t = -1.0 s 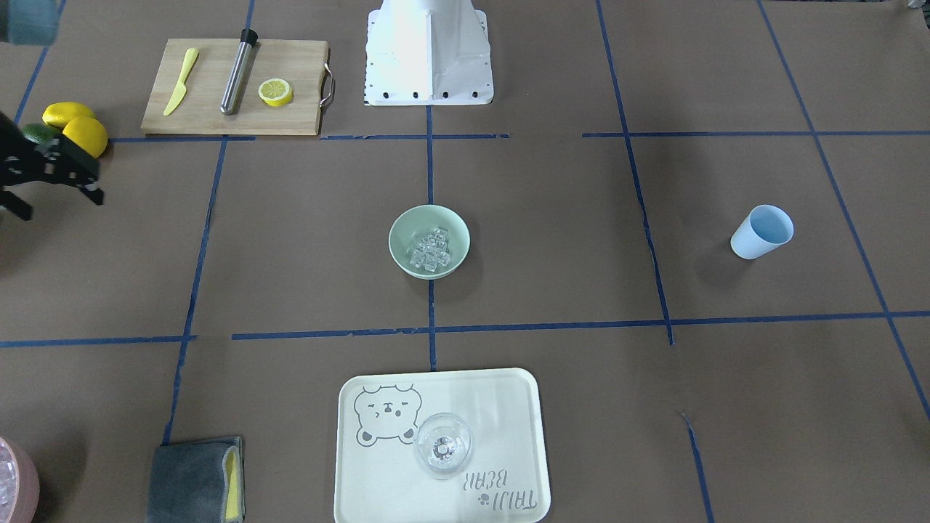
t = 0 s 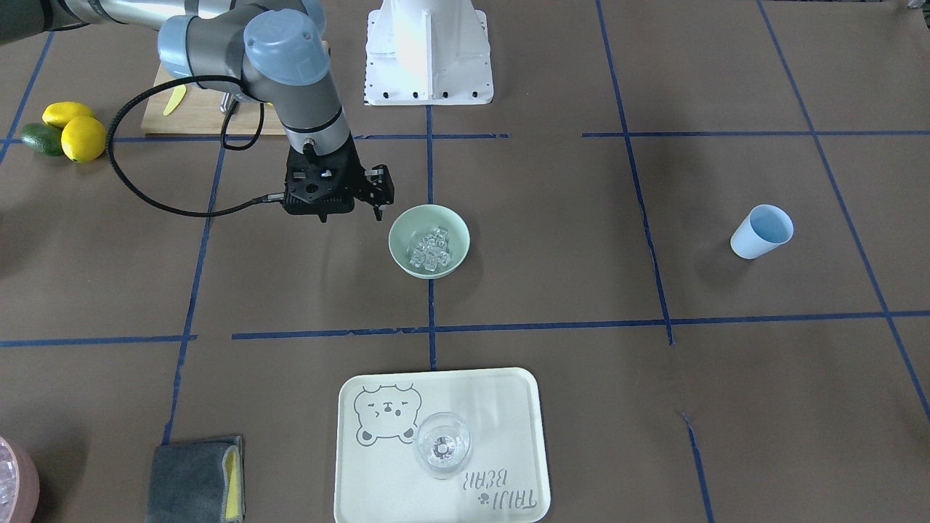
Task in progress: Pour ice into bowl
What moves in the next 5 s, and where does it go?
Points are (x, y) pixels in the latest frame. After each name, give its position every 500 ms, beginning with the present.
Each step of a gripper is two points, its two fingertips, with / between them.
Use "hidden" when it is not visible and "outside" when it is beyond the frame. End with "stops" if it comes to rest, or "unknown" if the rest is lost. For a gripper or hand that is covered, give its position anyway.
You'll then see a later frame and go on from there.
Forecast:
green bowl with ice: (429, 241) (431, 240) (433, 238) (434, 237) (418, 213) (349, 207) (245, 212) (154, 217) (145, 223) (137, 229) (134, 231)
robot's right gripper: (386, 224)/(338, 224) (406, 235)/(364, 235) (406, 241)/(372, 241) (401, 246)/(394, 247) (389, 219)/(387, 219) (324, 216)/(321, 216) (203, 239)/(200, 239) (114, 230)/(111, 230) (101, 240)/(99, 241) (110, 241)/(94, 244) (95, 239)/(44, 250)

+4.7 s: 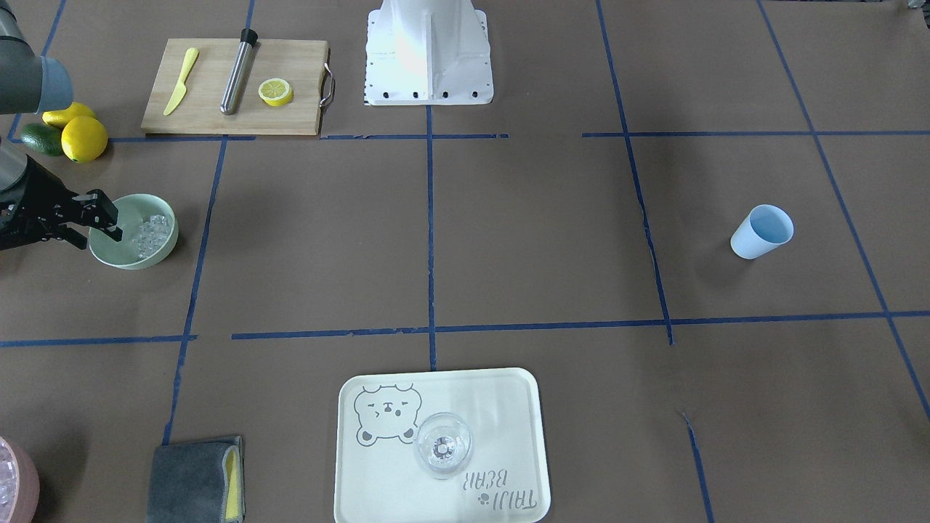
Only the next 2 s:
robot's right gripper: (115, 239)/(84, 246) (74, 243)/(19, 252) outside outside outside

